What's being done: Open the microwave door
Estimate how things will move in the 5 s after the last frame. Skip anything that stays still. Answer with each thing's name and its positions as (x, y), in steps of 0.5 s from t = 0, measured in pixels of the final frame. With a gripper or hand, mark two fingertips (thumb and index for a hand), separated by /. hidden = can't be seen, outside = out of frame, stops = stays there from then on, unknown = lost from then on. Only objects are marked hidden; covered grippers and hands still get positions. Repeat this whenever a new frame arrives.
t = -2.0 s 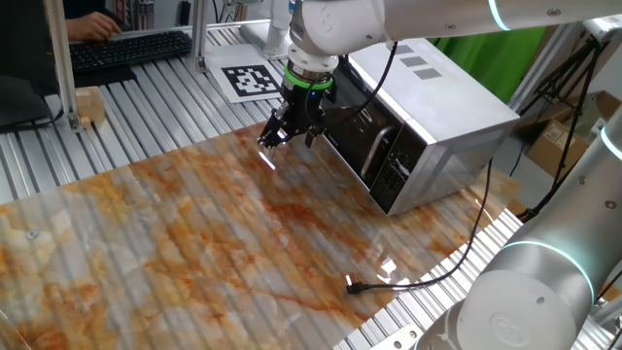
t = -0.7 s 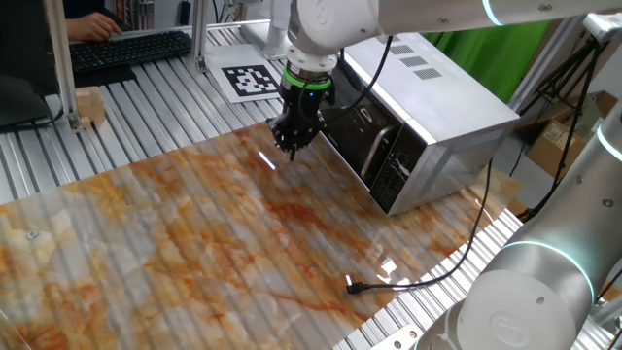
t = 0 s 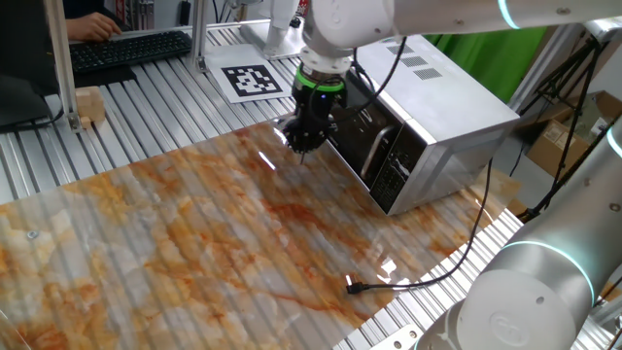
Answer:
gripper: (300, 161)/(300, 161) (309, 163)/(309, 163) (309, 163)/(313, 163) (310, 163)/(313, 163) (312, 163)/(312, 163) (312, 163)/(312, 163) (312, 163)/(312, 163) (316, 163)/(316, 163) (335, 165)/(335, 165) (353, 167)/(353, 167) (361, 166)/(364, 168)

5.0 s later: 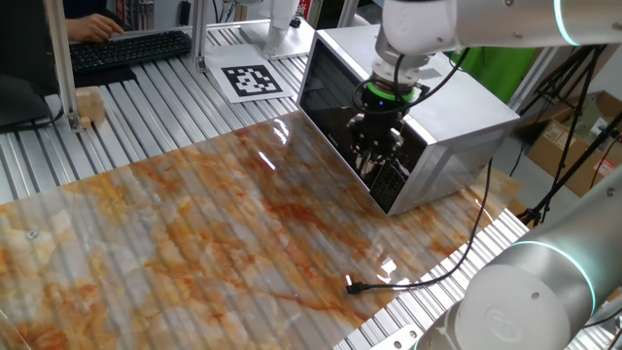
gripper: (361, 167)/(363, 168) (366, 167)/(368, 168) (364, 162)/(371, 167) (363, 162)/(371, 168) (362, 160)/(374, 170) (361, 159)/(373, 169) (355, 149)/(367, 159) (360, 143)/(371, 152) (367, 141)/(378, 150) (371, 135)/(381, 144) (373, 132)/(383, 142)

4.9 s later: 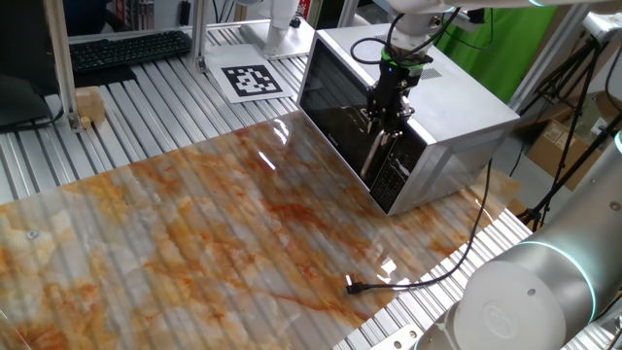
gripper: (373, 132)/(383, 142) (373, 132)/(383, 142) (377, 136)/(380, 139) (376, 136)/(380, 141) (376, 136)/(379, 139) (376, 136)/(379, 139) (376, 136)/(379, 139) (375, 136)/(377, 139) (375, 136)/(377, 139) (374, 136)/(376, 140) (367, 137)/(369, 140)

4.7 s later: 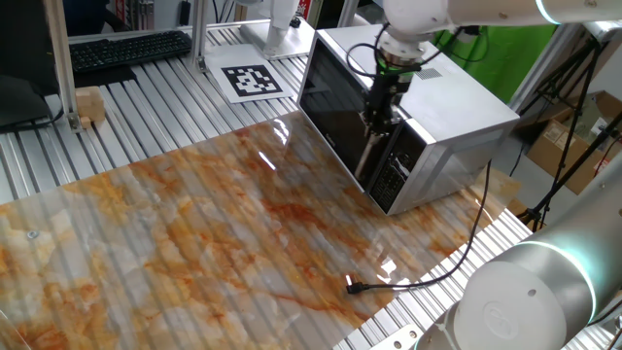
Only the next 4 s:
human hand: outside outside outside outside outside (109, 15)/(121, 22) (125, 6)/(139, 13) (139, 13)/(154, 17) (153, 20)/(168, 22)
gripper: (370, 136)/(372, 140) (364, 137)/(366, 140) (359, 132)/(363, 138) (351, 129)/(359, 140) (338, 134)/(350, 145) (337, 149)/(344, 152) (341, 164)/(341, 164) (344, 181)/(344, 181) (349, 195)/(349, 195)

